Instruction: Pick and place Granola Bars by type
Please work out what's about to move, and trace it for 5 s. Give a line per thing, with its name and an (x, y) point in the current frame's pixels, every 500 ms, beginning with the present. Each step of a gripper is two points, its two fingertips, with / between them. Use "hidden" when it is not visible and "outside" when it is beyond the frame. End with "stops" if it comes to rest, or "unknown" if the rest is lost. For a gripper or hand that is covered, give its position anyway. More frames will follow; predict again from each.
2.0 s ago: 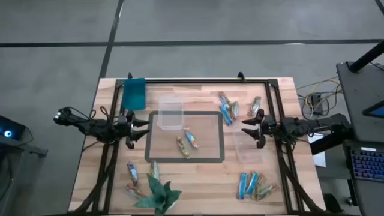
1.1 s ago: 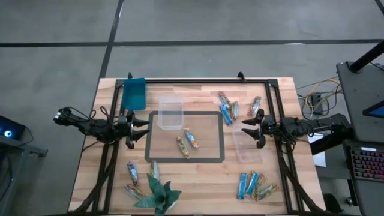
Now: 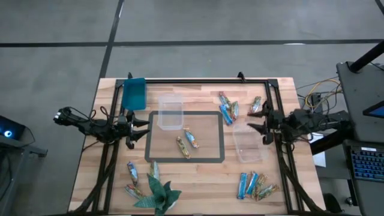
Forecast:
robot's right gripper: (247, 123)/(247, 115) (244, 101)/(248, 94) (244, 80)/(251, 76) (232, 75)/(242, 70) (225, 83)/(236, 77) (220, 90)/(231, 86) (220, 98)/(230, 93) (219, 102)/(229, 98) (220, 103)/(230, 98) (221, 102)/(227, 99) (224, 100)/(226, 99)

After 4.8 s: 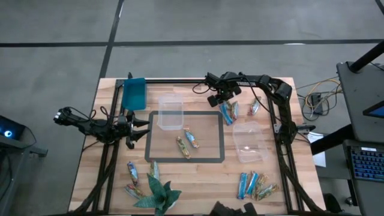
green granola bar: (225, 100) (224, 94) (223, 88) (218, 92) hidden hidden hidden hidden hidden (244, 134) (244, 134)
robot's right gripper: (223, 101)/(226, 99) (223, 97)/(223, 96) (219, 88)/(219, 88) (215, 93)/(215, 92) (214, 110)/(214, 110) (230, 127)/(230, 127) (240, 130)/(240, 130) (244, 131)/(244, 131) (243, 133)/(243, 133) stops

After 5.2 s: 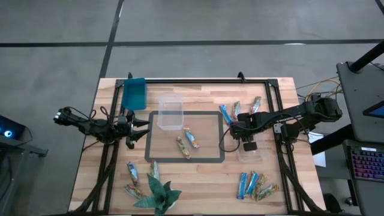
green granola bar: (236, 110) (236, 110) (236, 110) (236, 110) (236, 110) (236, 110) (236, 110) (236, 111) (236, 110) (237, 104) (238, 99)
robot's right gripper: (242, 137)/(241, 133) (246, 135)/(245, 129) (238, 125)/(243, 118) (243, 115)/(251, 112) (242, 103)/(251, 103) (232, 104)/(240, 105) (231, 109)/(238, 110) (232, 111)/(238, 111) (236, 110)/(236, 110) (236, 103)/(236, 103) (236, 94)/(236, 94)

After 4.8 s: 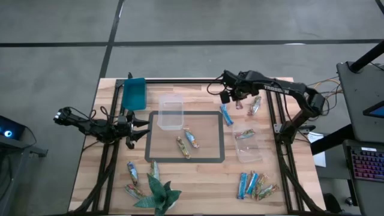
green granola bar: (237, 99) (239, 98) (243, 103) (250, 125) hidden hidden hidden hidden (247, 139) (246, 141) (246, 142)
robot's right gripper: (235, 98)/(236, 98) (239, 93)/(239, 93) (241, 107)/(241, 106) (255, 133)/(255, 132) (247, 145)/(247, 145) (246, 147)/(246, 147) (245, 141)/(245, 140) stops

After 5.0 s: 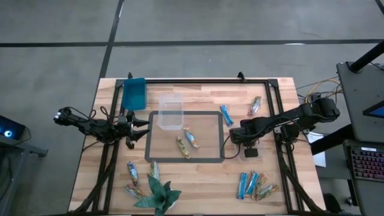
robot's right gripper: (245, 142)/(245, 142) (245, 145)/(244, 139) (245, 145)/(244, 136) (237, 130)/(241, 121) (237, 94)/(246, 91) (250, 79)/(264, 82) (250, 97)/(263, 102) (248, 105)/(260, 111) (247, 108)/(258, 112) (250, 109)/(255, 111) (252, 110)/(253, 110)

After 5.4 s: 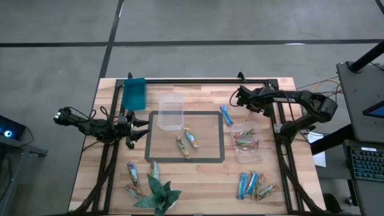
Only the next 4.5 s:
green granola bar: (253, 104) (249, 90) (245, 76) (239, 81) (229, 114) (217, 139) (228, 141) (238, 143) (244, 145) (243, 146)
robot's right gripper: (252, 108)/(252, 108) (248, 96)/(249, 96) (242, 77)/(242, 77) (244, 87)/(244, 87) (238, 119)/(238, 119) (226, 143)/(226, 143) (240, 144)/(240, 144) (252, 143)/(252, 143) (252, 145)/(252, 145) (250, 147)/(250, 147)

